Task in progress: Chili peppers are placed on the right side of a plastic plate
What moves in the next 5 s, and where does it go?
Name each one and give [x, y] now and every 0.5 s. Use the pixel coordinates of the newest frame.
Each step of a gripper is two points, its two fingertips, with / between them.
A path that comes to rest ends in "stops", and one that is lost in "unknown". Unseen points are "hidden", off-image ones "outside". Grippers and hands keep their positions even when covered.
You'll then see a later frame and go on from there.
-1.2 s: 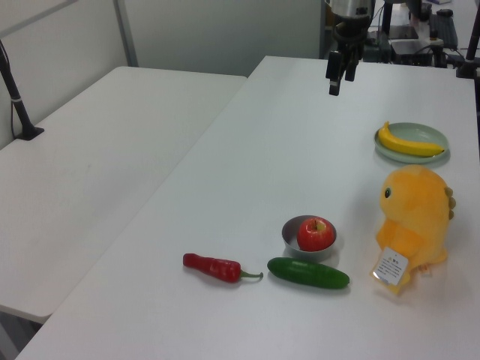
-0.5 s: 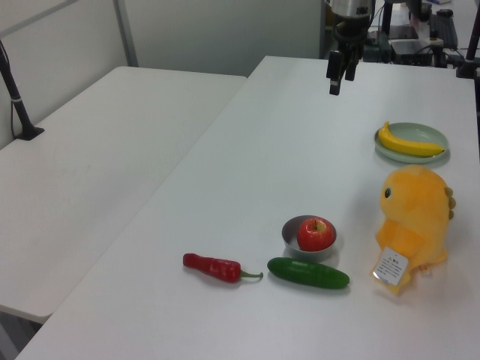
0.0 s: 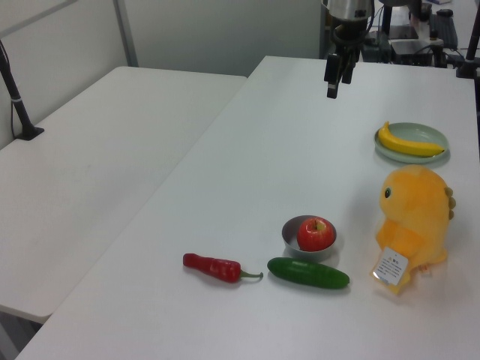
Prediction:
red chili pepper: [217, 268] [217, 268] [217, 268] [217, 268] [217, 268] [217, 268] [217, 268] [216, 267] [213, 261] [210, 224] [221, 157]
gripper: [346, 85]/[333, 99] [314, 111]/[294, 121] [274, 133]/[252, 144] [246, 178]/[221, 193] [238, 218]/[215, 237] [233, 234]/[211, 254] [230, 247]/[209, 268] [225, 255]/[210, 273] [220, 260]/[212, 269] [211, 224]/[201, 231] [223, 158]/[213, 163]

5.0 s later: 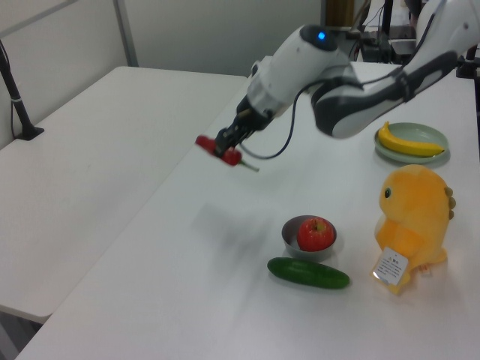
red chili pepper: [222, 151] [279, 135] [337, 87] [380, 78] [410, 85] [416, 101] [413, 115] [414, 121] stops
gripper: [226, 152]/[216, 157] [279, 132]/[272, 140] [338, 85]/[335, 93] [388, 68]/[386, 75] [417, 82]/[415, 88] [419, 102]/[419, 107] [415, 102]/[414, 112] [411, 96]/[410, 110] [370, 82]/[358, 95] [342, 94]/[329, 107] [341, 106]/[331, 122]

